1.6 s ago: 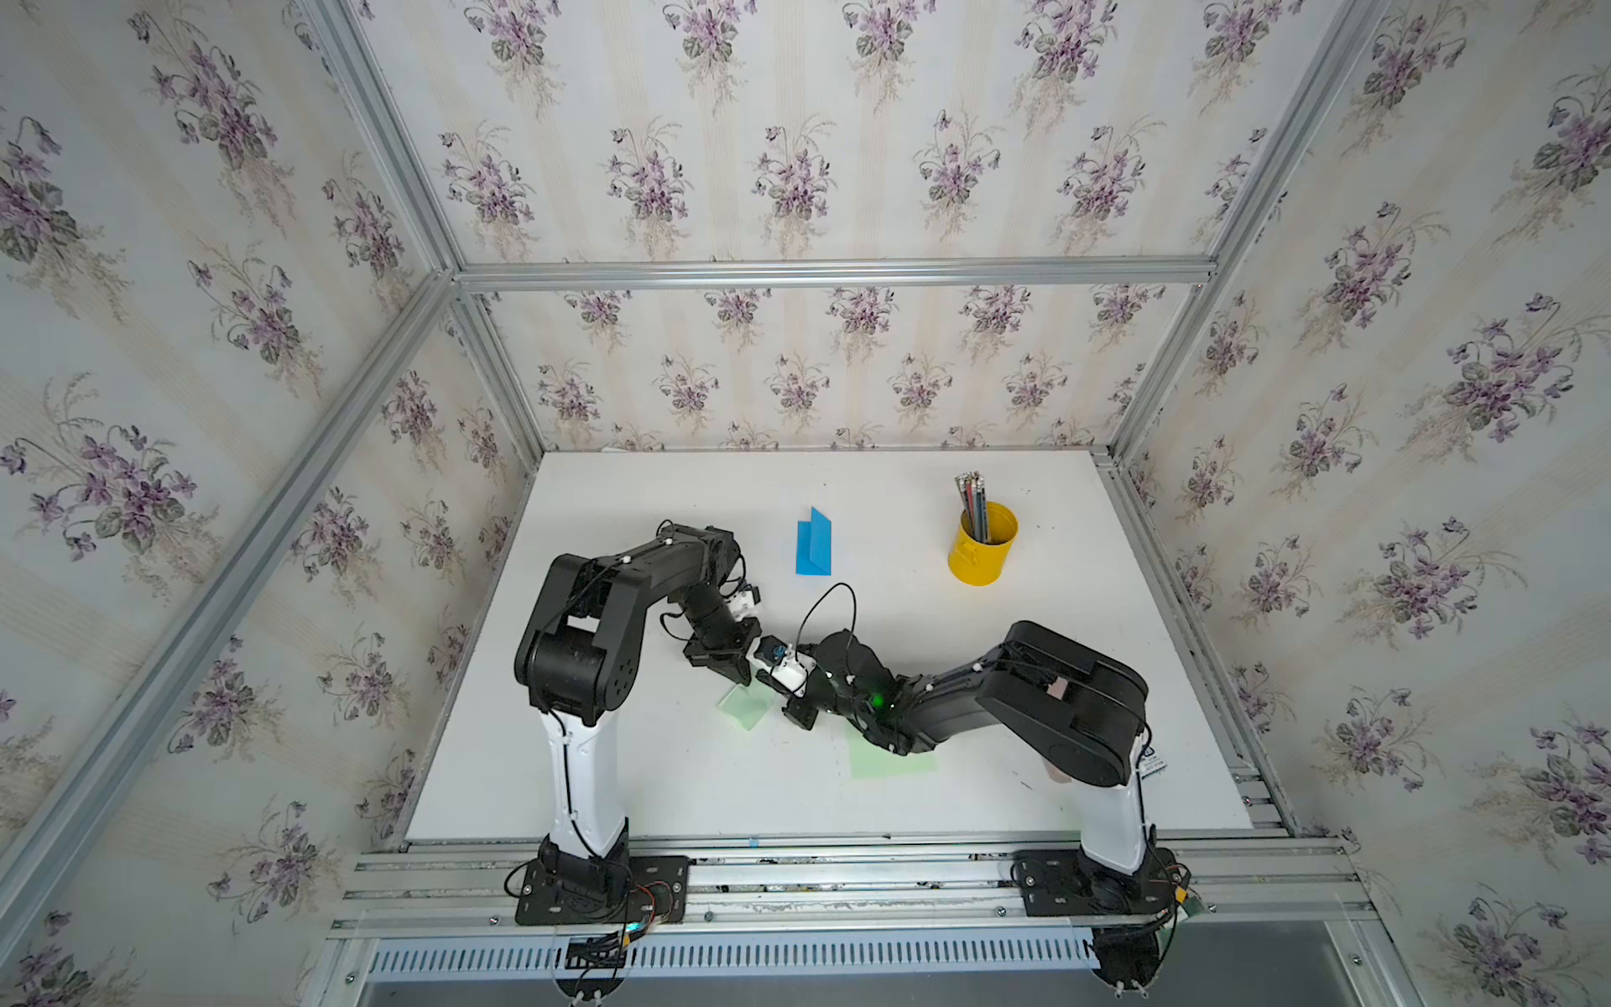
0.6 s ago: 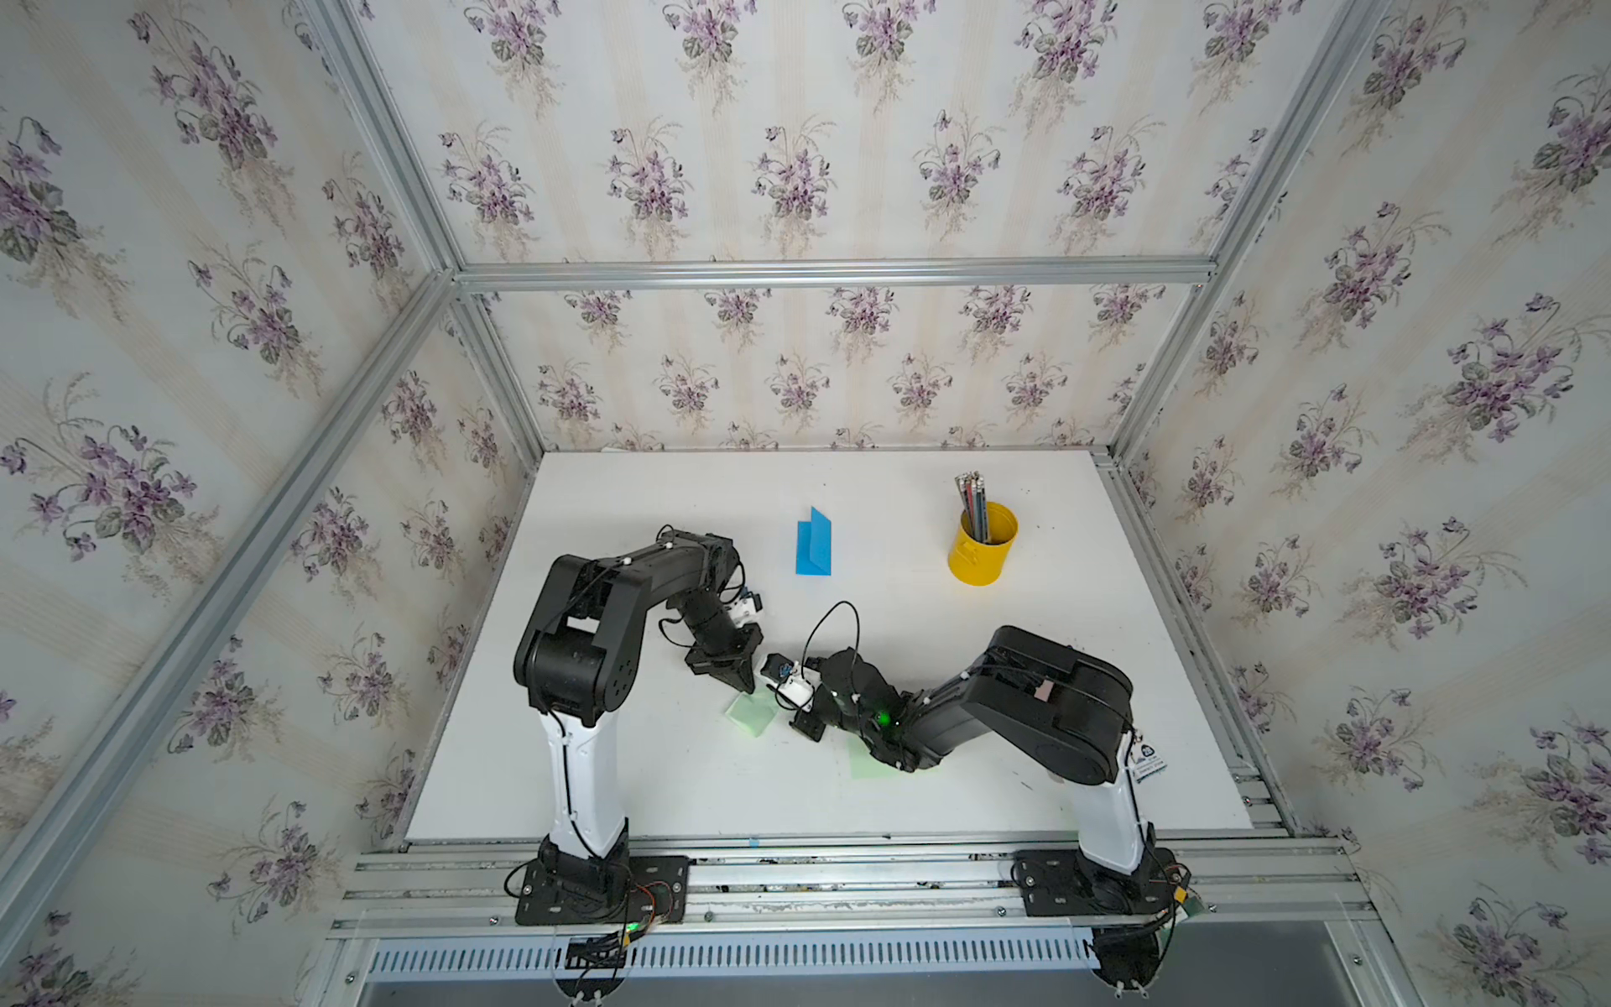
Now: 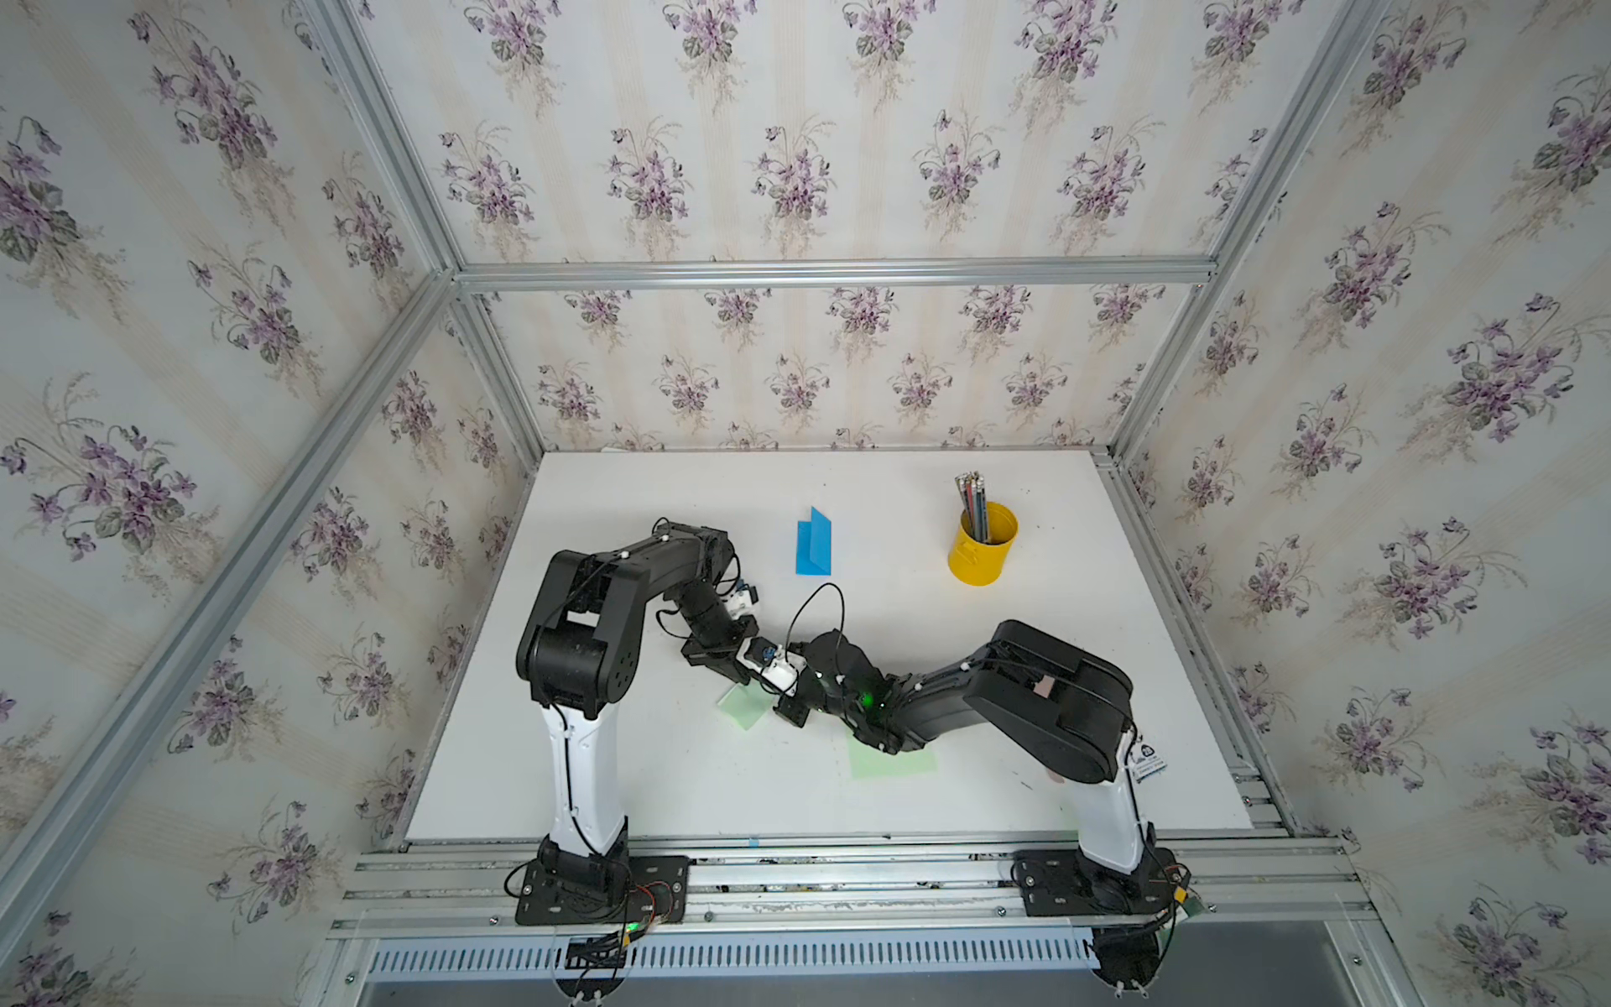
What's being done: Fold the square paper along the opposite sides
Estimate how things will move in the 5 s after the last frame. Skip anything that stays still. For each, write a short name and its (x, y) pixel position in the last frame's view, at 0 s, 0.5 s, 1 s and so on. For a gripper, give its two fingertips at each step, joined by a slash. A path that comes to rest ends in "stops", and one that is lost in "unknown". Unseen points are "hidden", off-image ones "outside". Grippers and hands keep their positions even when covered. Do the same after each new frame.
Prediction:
robot's right gripper: (748, 673)/(748, 672) (745, 693)/(746, 692) (743, 707)/(744, 705) (738, 721)/(738, 720) (731, 731)/(731, 730) (739, 744)/(739, 742) (774, 654)/(775, 653) (761, 681)/(762, 680) (771, 673)/(772, 672) (783, 665)/(783, 664) (768, 643)/(769, 642)

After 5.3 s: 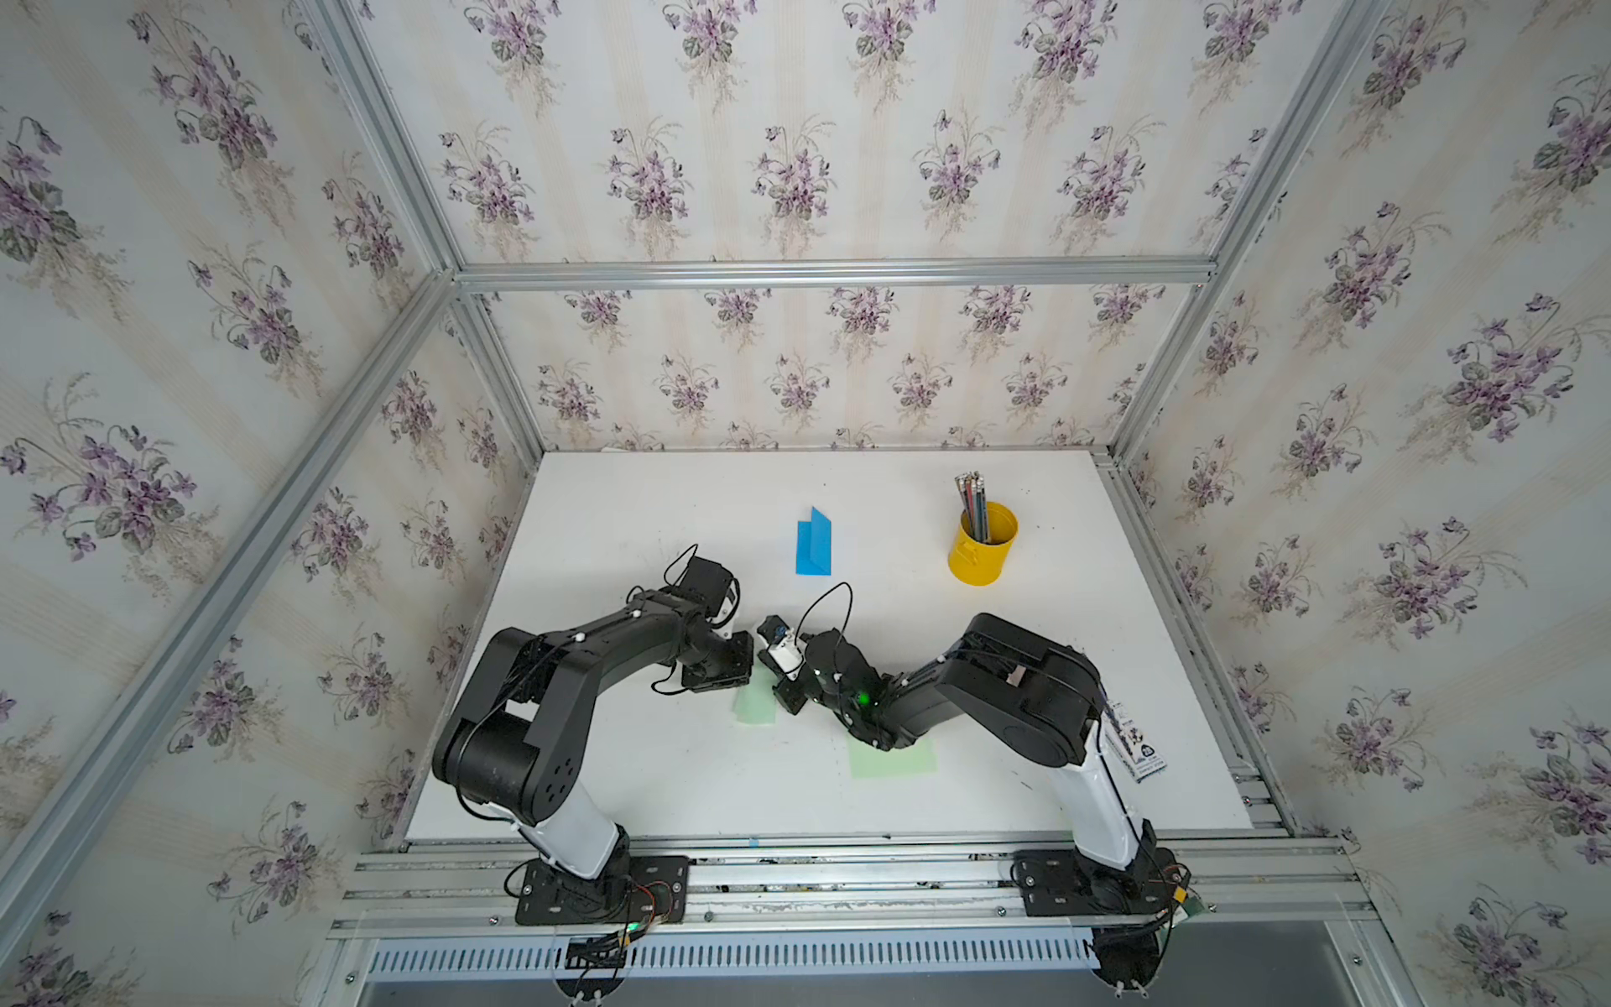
robot's right gripper: (759, 655)/(760, 654) (780, 643)/(781, 643) (786, 645)/(787, 644) (764, 674)/(764, 673) (760, 680)/(761, 679) (754, 691)/(755, 690) (757, 696)/(758, 695) (775, 704)/(775, 703) (741, 684)/(742, 683) (745, 686)/(745, 685) (777, 694)/(777, 693)

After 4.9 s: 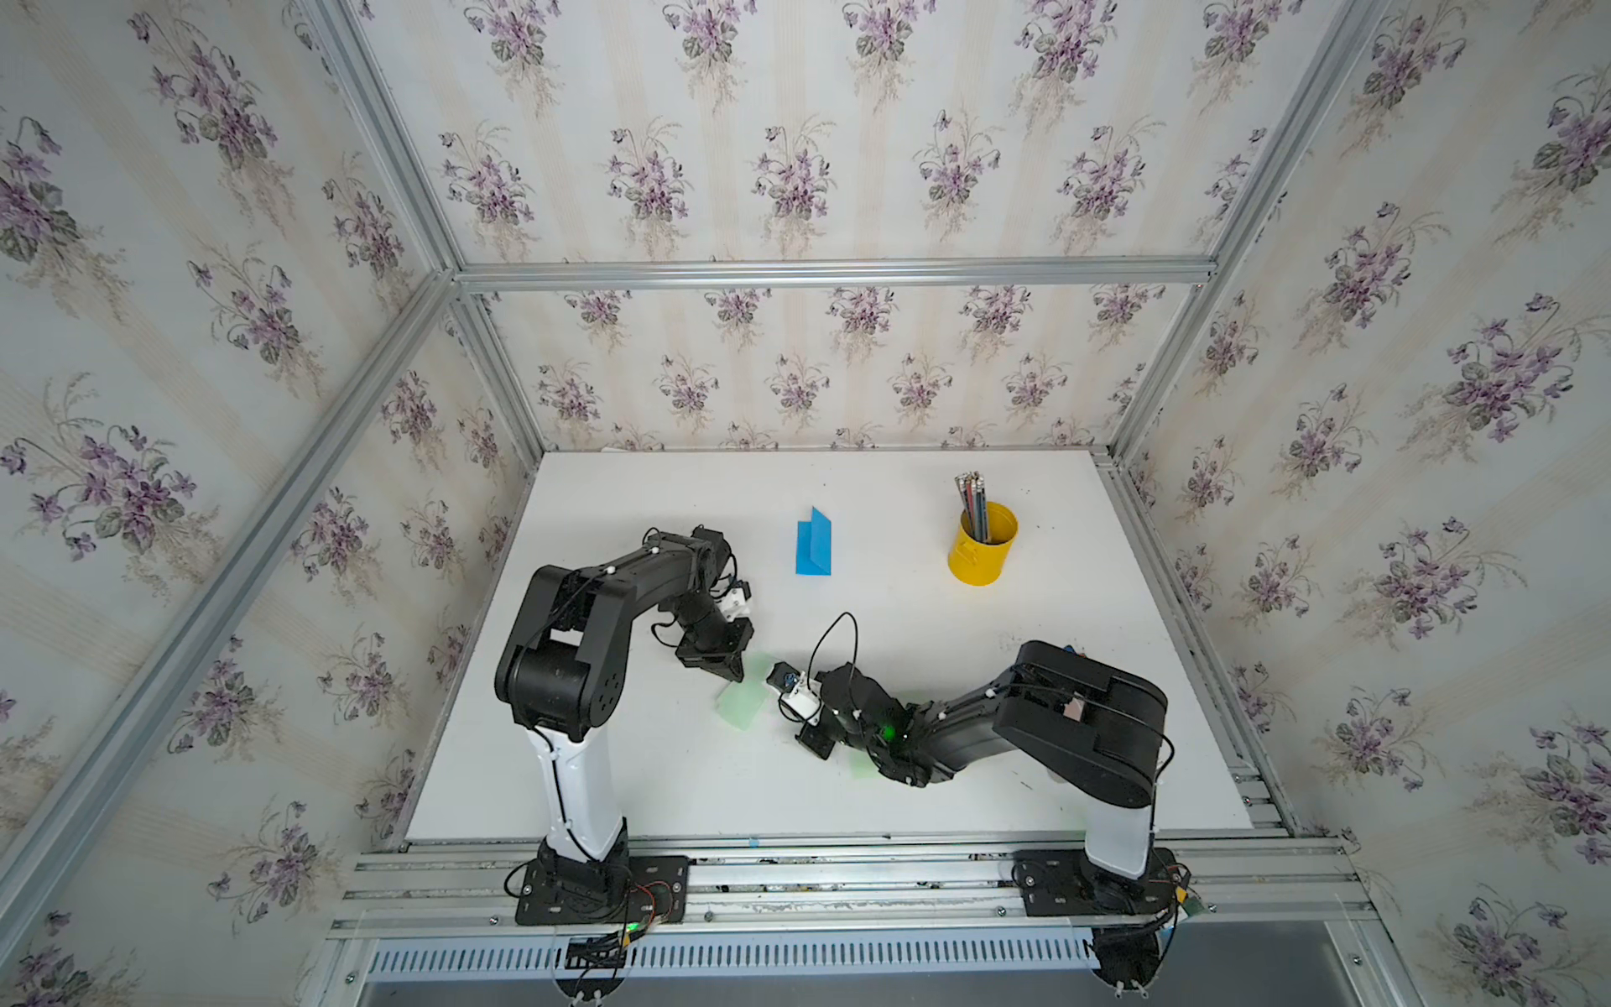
robot's right gripper: (779, 700)/(779, 698) (739, 678)/(739, 677) (748, 684)/(748, 683) (770, 692)/(771, 691) (720, 694)/(720, 693) (725, 709)/(726, 708) (730, 719)/(731, 718) (736, 729)/(736, 728) (760, 678)/(760, 677) (750, 650)/(750, 649) (762, 649)/(763, 648)

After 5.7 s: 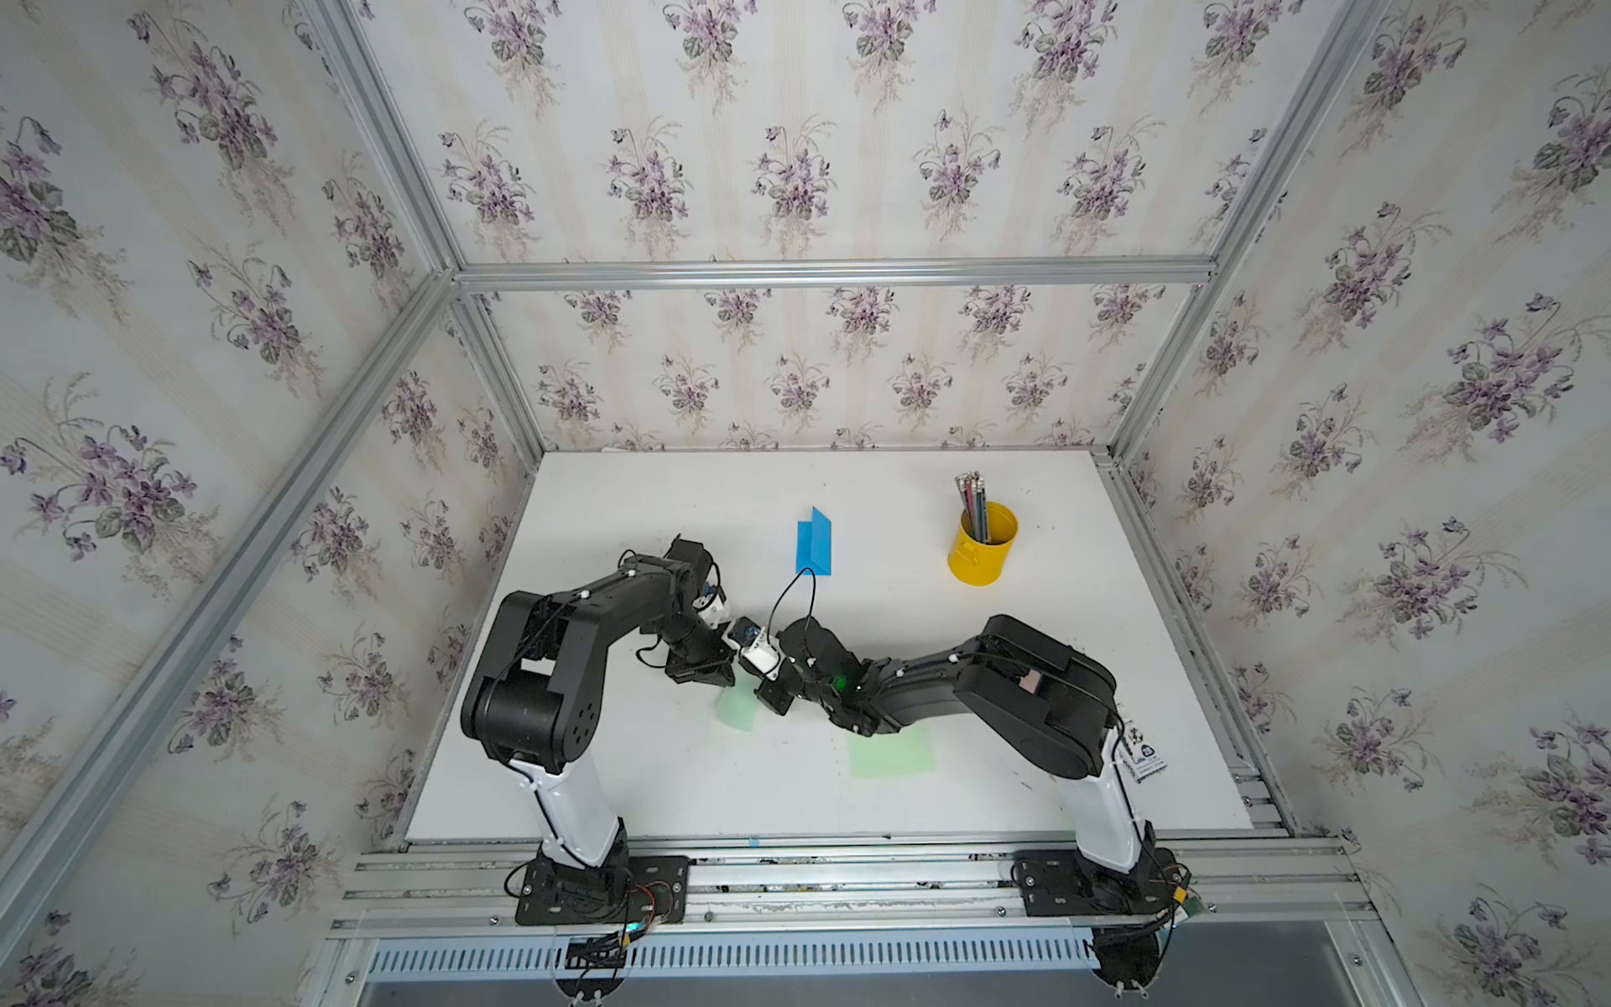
robot's right gripper: (739, 661)/(739, 660) (769, 660)/(770, 659) (778, 645)/(778, 644) (739, 673)/(739, 672) (758, 681)/(759, 680) (727, 671)/(727, 669) (744, 686)/(745, 685) (741, 672)/(742, 671) (726, 699)/(727, 698) (750, 709)/(750, 708) (716, 706)/(717, 705)

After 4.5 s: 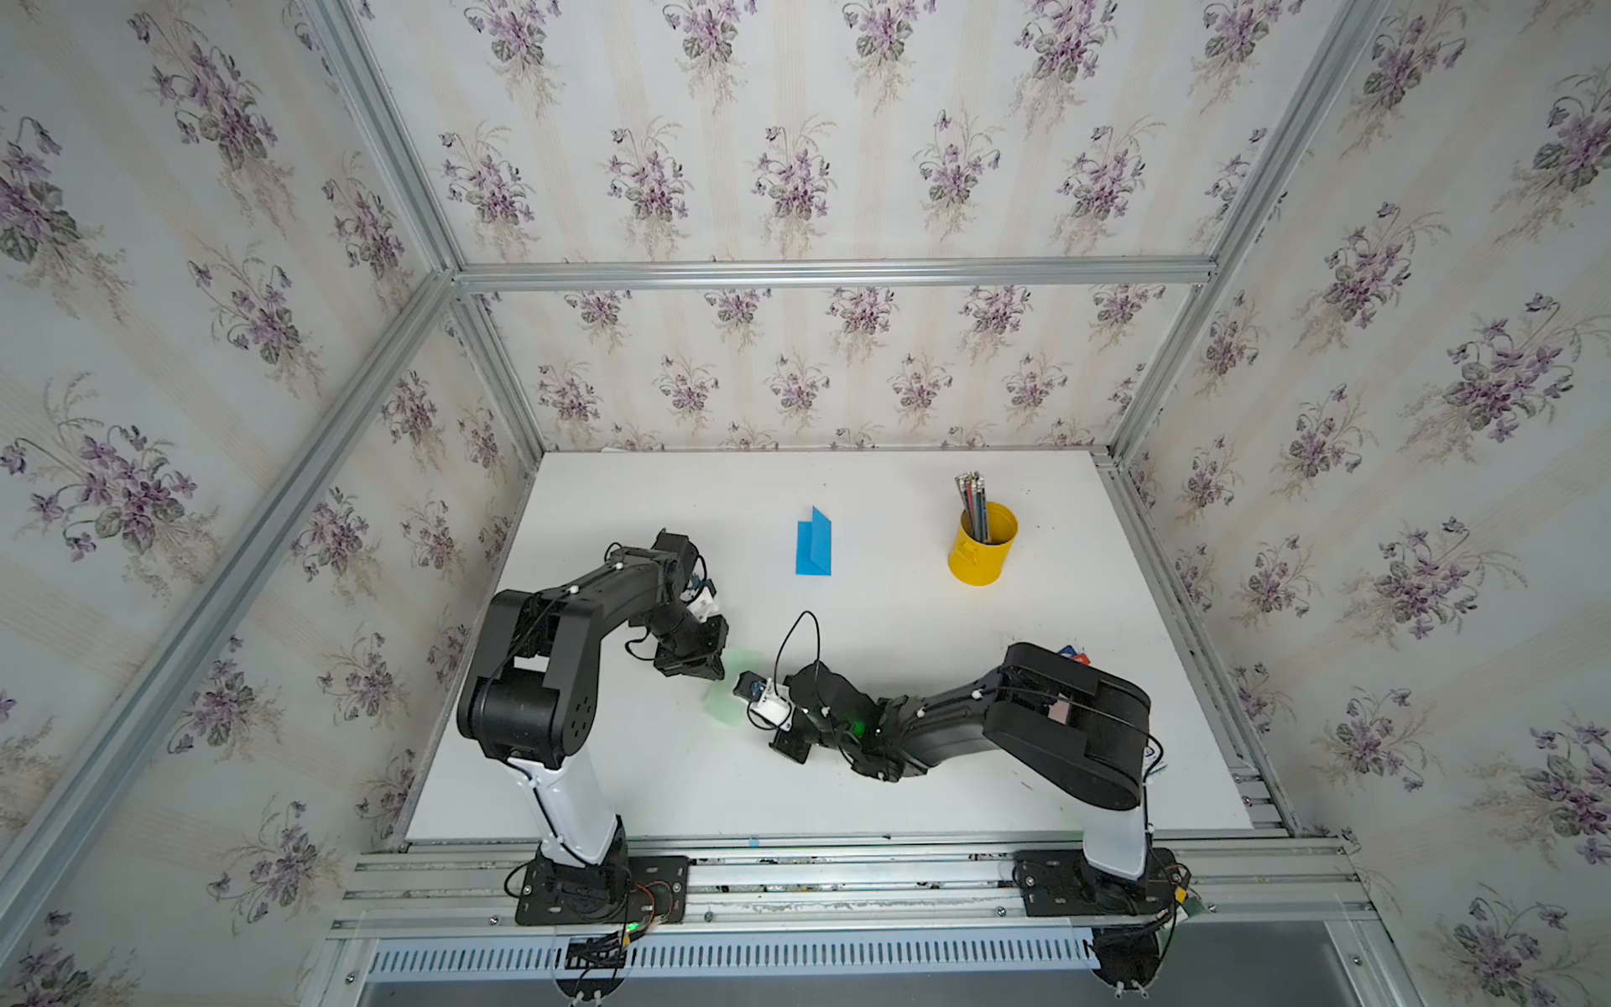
robot's right gripper: (750, 709)/(750, 708) (716, 706)/(717, 705) (731, 725)/(731, 724) (710, 707)/(710, 706) (724, 731)/(725, 730) (736, 627)/(737, 625) (726, 654)/(727, 653) (741, 653)/(742, 652) (739, 639)/(739, 638) (729, 663)/(730, 662) (744, 657)/(744, 656)

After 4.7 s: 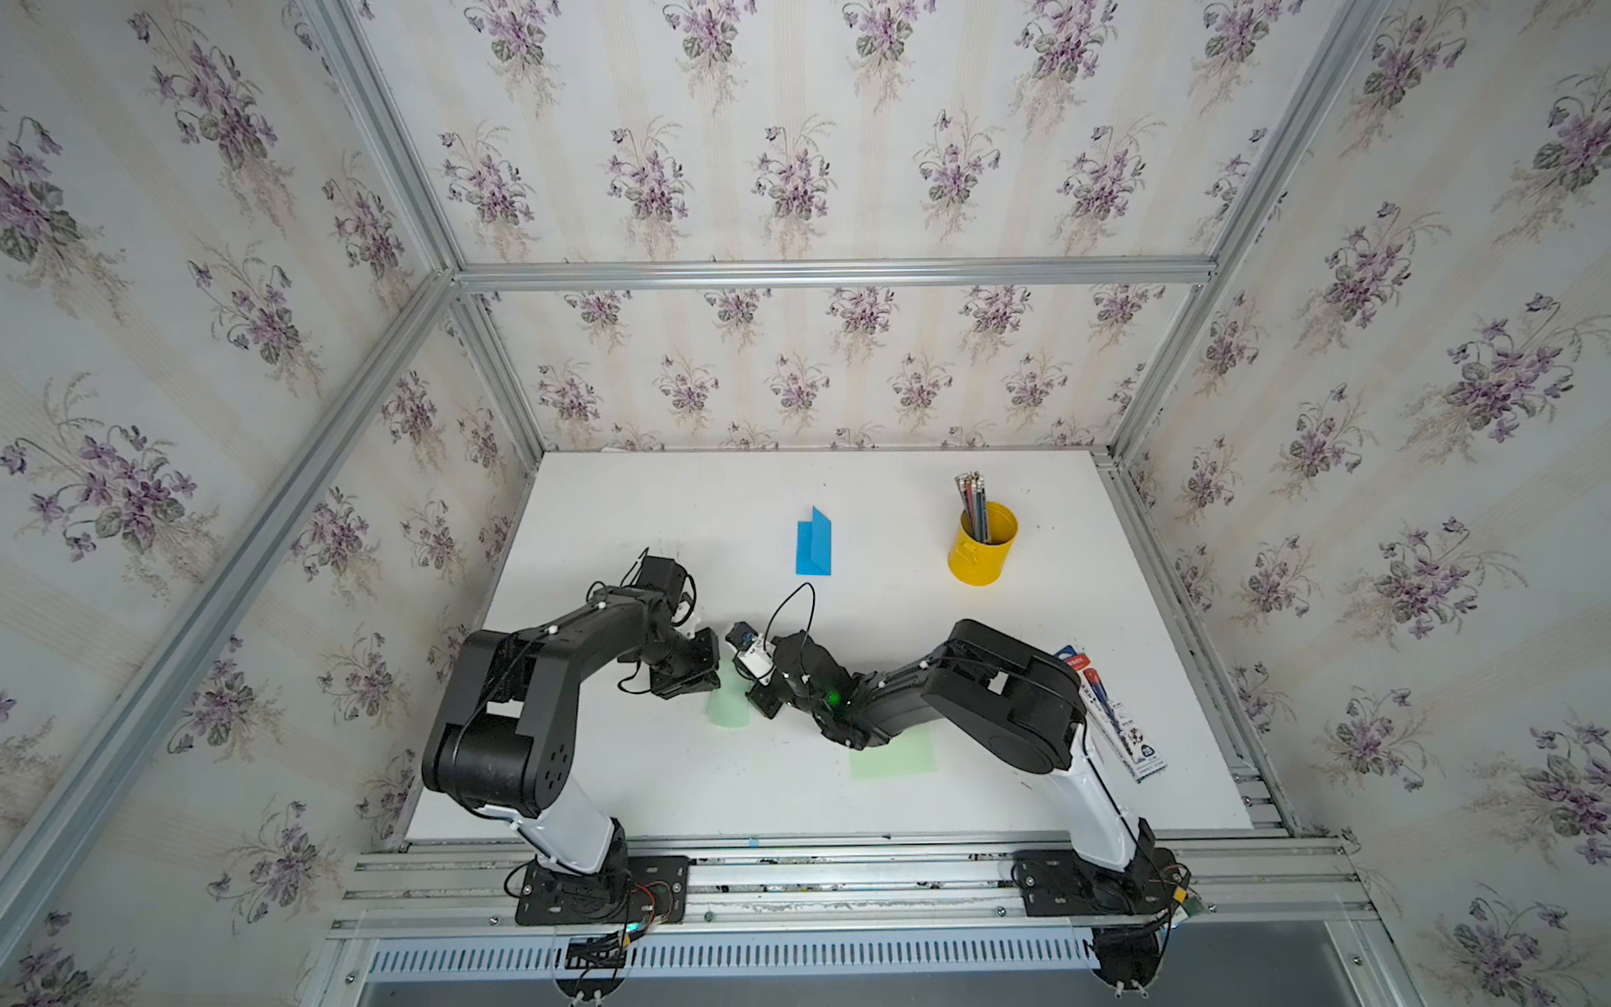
light green folded paper: (730, 690) (730, 690) (728, 690) (724, 692) (724, 623) (747, 564) (761, 550) stops
robot's left gripper: (717, 690)/(717, 690) (718, 687)/(718, 687) (716, 687)/(716, 687) (710, 691)/(710, 691) (709, 634)/(709, 634) (743, 546)/(743, 546) (755, 548)/(755, 548) (752, 545)/(754, 545) (742, 541)/(757, 535) (749, 522)/(767, 514) (760, 571)/(782, 566)
robot's right gripper: (736, 662)/(737, 661) (746, 656)/(747, 655) (750, 655)/(751, 654) (754, 649)/(754, 649) (777, 586)/(778, 585) (817, 584)/(818, 583) (821, 583)/(822, 582) (822, 583)/(822, 582) (823, 582)/(825, 580) (816, 581)/(827, 573) (869, 659)/(892, 648)

